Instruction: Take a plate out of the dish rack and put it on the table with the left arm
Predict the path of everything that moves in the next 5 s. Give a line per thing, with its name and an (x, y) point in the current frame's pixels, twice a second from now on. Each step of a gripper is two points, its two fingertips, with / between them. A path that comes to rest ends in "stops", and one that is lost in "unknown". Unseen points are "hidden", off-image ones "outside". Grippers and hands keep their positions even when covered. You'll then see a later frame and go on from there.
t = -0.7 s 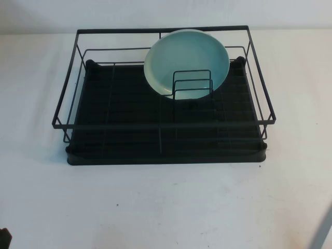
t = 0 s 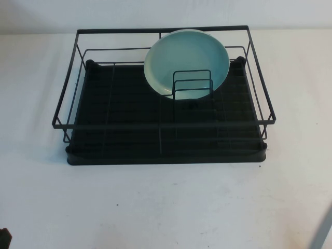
light teal plate: (187, 64) (187, 64) (187, 64) (187, 64) (187, 64) (187, 64) (187, 64) (188, 61) (191, 45) (178, 51) (141, 89)
robot's left gripper: (1, 239)/(1, 239) (0, 238)/(0, 238) outside outside (41, 12)/(41, 12) outside (169, 0)/(181, 27) (176, 19)/(190, 42) (181, 35)/(183, 39) outside (114, 53)/(117, 54)

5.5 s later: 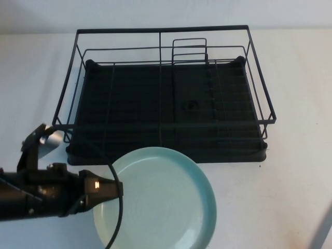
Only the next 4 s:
light teal plate: (155, 203) (152, 195) (157, 204) (161, 207) stops
robot's left gripper: (117, 190)/(119, 190) (119, 186)/(121, 185) (121, 174)/(131, 176) (108, 142)/(113, 143) (55, 133)/(55, 133) (61, 166)/(61, 166) (44, 177)/(45, 177) (24, 195)/(24, 195) outside

